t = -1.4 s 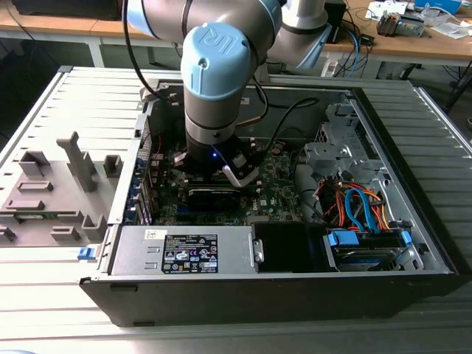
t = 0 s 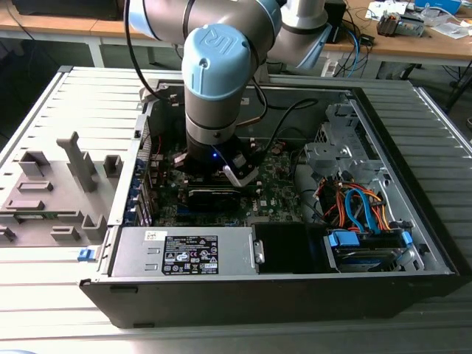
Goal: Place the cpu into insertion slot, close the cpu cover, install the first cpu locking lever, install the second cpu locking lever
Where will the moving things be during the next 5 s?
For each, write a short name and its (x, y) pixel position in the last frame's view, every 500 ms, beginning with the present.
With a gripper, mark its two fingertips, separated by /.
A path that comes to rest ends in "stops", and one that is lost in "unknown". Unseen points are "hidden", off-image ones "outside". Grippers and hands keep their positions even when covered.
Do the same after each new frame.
gripper: (208, 179)/(208, 179) (210, 177)/(209, 177) (213, 173)/(213, 173) (216, 168)/(216, 168) (218, 163)/(218, 163) (220, 160)/(220, 160) (221, 158)/(220, 158) (222, 164)/(222, 164) (228, 165)/(228, 165) (231, 169)/(231, 169) (234, 169)/(234, 169)

